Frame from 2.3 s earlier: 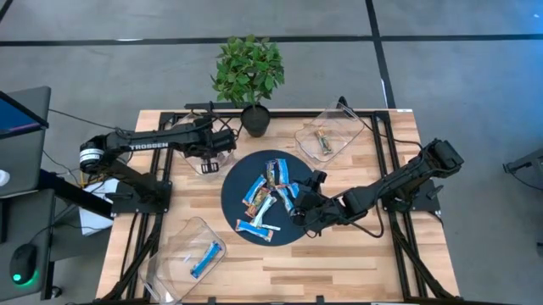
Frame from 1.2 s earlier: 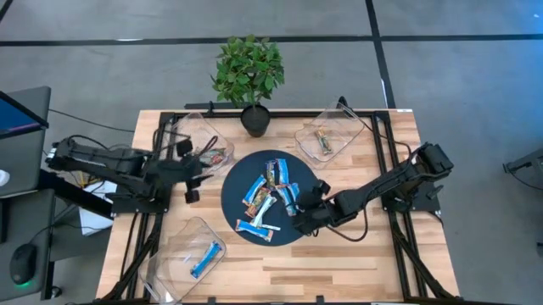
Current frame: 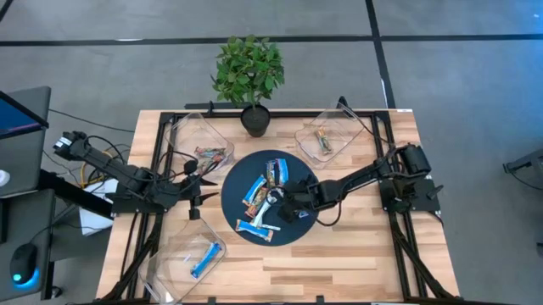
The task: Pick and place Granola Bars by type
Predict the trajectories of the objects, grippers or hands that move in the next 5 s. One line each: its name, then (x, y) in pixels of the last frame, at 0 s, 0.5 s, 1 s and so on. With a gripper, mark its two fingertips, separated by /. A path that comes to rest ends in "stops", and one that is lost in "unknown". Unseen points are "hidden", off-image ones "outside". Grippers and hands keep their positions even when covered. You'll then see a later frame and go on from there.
blue granola bar: hidden hidden hidden (300, 170) (319, 141) hidden hidden (312, 148) stops
robot's left gripper: (218, 185)/(219, 192) (218, 183)/(219, 190) (218, 183)/(219, 190) (218, 183)/(219, 190) (218, 183)/(219, 190) (218, 183)/(219, 190) (218, 183)/(219, 191) (222, 197)/(221, 205) (226, 200)/(224, 208) (232, 203)/(230, 210) (250, 197)/(247, 204)
robot's right gripper: (282, 200)/(289, 190) (286, 195)/(286, 194) (280, 195)/(280, 195) (301, 168)/(301, 168) (320, 140)/(320, 140) (324, 130)/(325, 129) (315, 134)/(324, 127) (303, 160)/(312, 151) (282, 202)/(286, 191) (276, 203)/(279, 193) (309, 173)/(314, 167)

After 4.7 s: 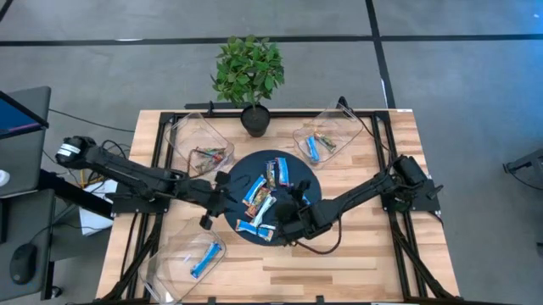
robot's left gripper: (239, 202)/(236, 209) (256, 190)/(253, 196) (263, 173)/(259, 178) (269, 168)/(265, 173) (270, 169)/(266, 173) (272, 170)/(268, 174) (273, 173)/(270, 175) (272, 173)/(272, 173) (265, 175)/(265, 175) (271, 175)/(270, 177) (278, 171)/(271, 178)
robot's right gripper: (281, 194)/(285, 185) (313, 175)/(319, 169) (313, 184)/(319, 179) stops

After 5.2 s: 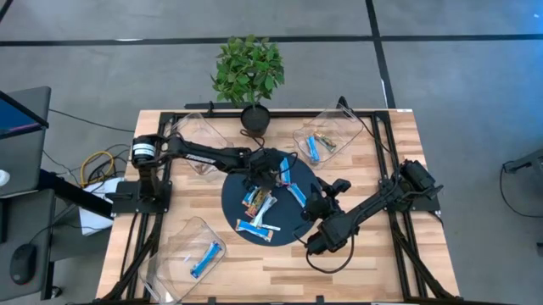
dark-wrapped nut bar: (276, 175) (279, 174) (279, 174) (279, 174) hidden hidden hidden (261, 172) (234, 199) (209, 224) (198, 241)
robot's left gripper: (278, 170)/(270, 178) (279, 168)/(272, 176) (279, 168)/(274, 173) (279, 171)/(275, 176) (279, 169)/(276, 173) (277, 168)/(277, 168) (274, 169)/(274, 169) (259, 175)/(259, 175) (229, 196)/(229, 197) (207, 223)/(207, 223) (196, 240)/(196, 240)
robot's right gripper: (312, 183)/(318, 177) (312, 181)/(317, 175) (312, 181)/(317, 176) (312, 181)/(317, 176) (312, 181)/(317, 176) (312, 181)/(317, 176) (312, 181)/(317, 176) (312, 181)/(317, 176) (310, 177)/(315, 172) (307, 170)/(312, 165) (305, 164)/(310, 159)

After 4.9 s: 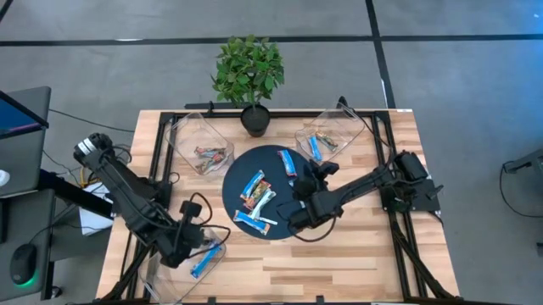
robot's left gripper: (197, 238)/(197, 238) (195, 235)/(194, 237) (195, 230)/(193, 238) (198, 194)/(199, 202) (192, 178)/(194, 187) stops
robot's right gripper: (306, 164)/(311, 159) (304, 164)/(308, 159) (303, 165)/(307, 160) (290, 178)/(294, 173) (257, 209)/(256, 201) (259, 185)/(260, 177) (261, 211)/(259, 204) (260, 214)/(257, 207) (261, 211)/(259, 204) (260, 205)/(260, 203) (261, 203)/(261, 203)

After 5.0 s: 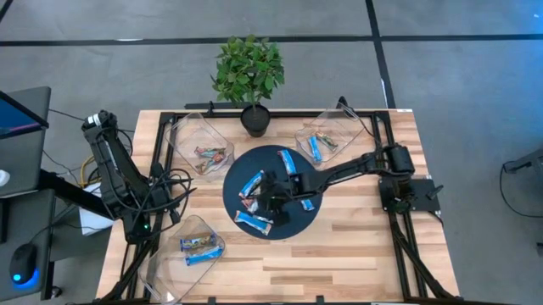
blue granola bar: (302, 195) (302, 195) (302, 195) (302, 195) (302, 195) (302, 195) (302, 195) (302, 195) (302, 195) (302, 195) (283, 197)
pale green granola bar: (263, 199) (286, 169) hidden hidden (323, 146) stops
robot's right gripper: (261, 203)/(261, 203) (287, 172)/(287, 172) (317, 139)/(317, 139) (326, 126)/(327, 125) (315, 132)/(321, 126) (276, 180)/(277, 171) (260, 196)/(259, 189) (281, 194)/(282, 188) (294, 194)/(297, 189) (298, 192)/(301, 187) (292, 189)/(293, 189)

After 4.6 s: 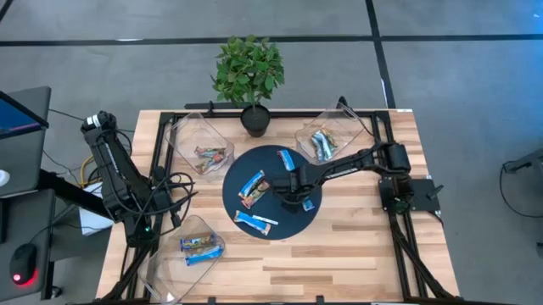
blue granola bar: (302, 195) (278, 198) (255, 201) (236, 203) stops
robot's left gripper: (196, 183)/(198, 191) (196, 183)/(198, 191) (195, 183)/(198, 191) (196, 183)/(198, 191) (212, 202)/(212, 209) (230, 196)/(228, 204) (238, 197)/(235, 204) (239, 201)/(236, 207) (236, 203)/(236, 204) (236, 197)/(233, 204) (235, 199)/(232, 205)
robot's right gripper: (298, 192)/(301, 187) (288, 189)/(288, 189) (242, 197)/(241, 197) (243, 200)/(242, 193) (253, 197)/(251, 186) (266, 186)/(264, 177) (289, 173)/(289, 166) (302, 183)/(302, 175) (304, 187)/(303, 180) stops

